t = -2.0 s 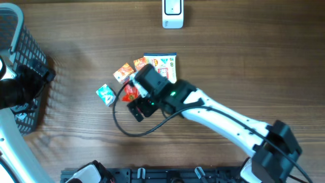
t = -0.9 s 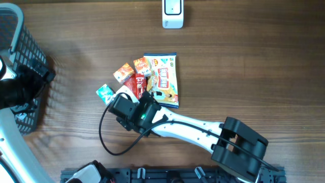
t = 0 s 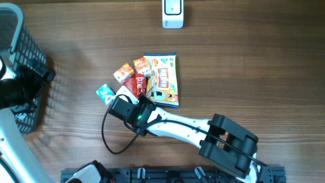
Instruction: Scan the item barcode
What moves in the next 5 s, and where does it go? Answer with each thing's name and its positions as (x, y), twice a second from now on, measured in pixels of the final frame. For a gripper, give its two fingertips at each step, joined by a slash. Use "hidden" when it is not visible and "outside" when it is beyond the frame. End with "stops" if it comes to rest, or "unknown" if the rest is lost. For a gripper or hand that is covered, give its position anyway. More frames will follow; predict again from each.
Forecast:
red stick sachet: (142, 90) (142, 90) (141, 93) (156, 74) (168, 68) (173, 83) (175, 91) stops
robot's right gripper: (134, 107)/(143, 98) (136, 108)/(144, 100) (142, 104)/(143, 103) (150, 77)/(151, 77) (169, 79)/(169, 79) (172, 91)/(172, 91) (177, 95)/(189, 100) (180, 86)/(188, 85) (168, 92)/(176, 87) (168, 93)/(177, 89) (172, 95)/(172, 95)

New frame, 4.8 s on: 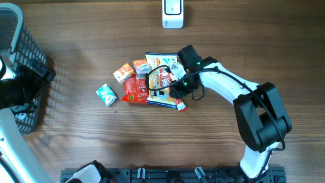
red stick sachet: (175, 93) (172, 90) (169, 86) (166, 83) (166, 83) (166, 83) (166, 82) (171, 72) (177, 62) (174, 39) (174, 39)
small orange pack: (142, 68) (142, 64) (141, 61) (140, 58) stops
robot's right gripper: (170, 95)/(175, 93) (172, 98)/(172, 98) (168, 84)/(168, 84) (160, 77)/(173, 77) (165, 89)/(179, 89) (169, 92)/(180, 89) (170, 97)/(177, 95) (174, 98)/(174, 98) (182, 80)/(182, 80) (175, 59)/(175, 59) (175, 58)/(175, 58)

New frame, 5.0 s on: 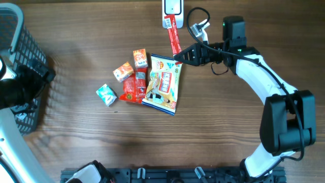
red stick sachet: (174, 39) (174, 38) (175, 35) (182, 32) (190, 11) (172, 11) (183, 10) (217, 15) (254, 22) (291, 41) (297, 50)
robot's right gripper: (175, 58)/(175, 58) (175, 56)/(175, 56) (175, 50)/(175, 50) (178, 53)/(178, 53) (191, 10)/(192, 10) (182, 13)/(183, 12) (197, 14)/(197, 13) (200, 13)/(200, 12) (223, 11)/(224, 10) (296, 56)/(297, 56) (300, 72)/(323, 69)

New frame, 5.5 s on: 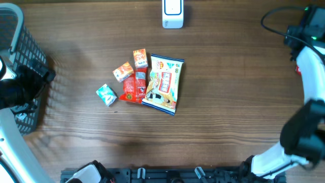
cream pouch with blue edges: (164, 84) (164, 84) (164, 84) (164, 84) (164, 84) (164, 84) (169, 78) (179, 74) (183, 73) (197, 77) (230, 70)
robot's right gripper: (298, 33)/outside (223, 40)/(239, 44) (166, 86)/(187, 87) (157, 90)/(177, 91) (148, 101)/(168, 89) (149, 106)/(165, 90) (152, 101)/(167, 85) (173, 89)/(173, 89) (176, 71)/(176, 71) (204, 77)/(204, 77) (231, 83)/(231, 83)

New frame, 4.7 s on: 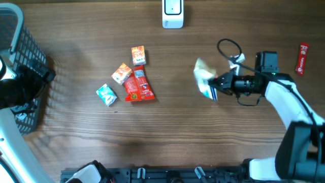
cream pouch with blue edges: (206, 79) (232, 69) (199, 75) (167, 72) (161, 78) (165, 80) (201, 74) (190, 84) (152, 95) (156, 97) (149, 108)
robot's right gripper: (210, 83)/(210, 84) (235, 73)/(235, 73) (180, 73)/(181, 73) (177, 71)/(177, 71) (164, 72)/(164, 72) (170, 81)/(170, 81) (199, 81)/(199, 81) (182, 82)/(182, 82) (155, 91)/(155, 91) (154, 94)/(154, 94) (141, 107)/(141, 107)

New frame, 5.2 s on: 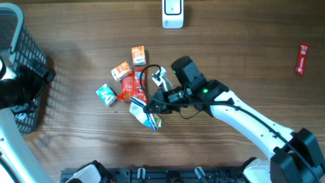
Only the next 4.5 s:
cream pouch with blue edges: (146, 113) (164, 107) (188, 102) (191, 101) (189, 103) (188, 104) (188, 104) (190, 104) stops
small orange pack: (121, 71) (118, 74) (113, 78) stops
robot's right gripper: (144, 110)/(144, 110) (187, 90)/(187, 90) (210, 85)/(229, 91) (206, 76)/(207, 76) (178, 106)/(178, 106) (178, 97)/(178, 97) (169, 106)/(169, 106) (173, 115)/(174, 115) (193, 85)/(214, 92) (191, 109)/(207, 124)

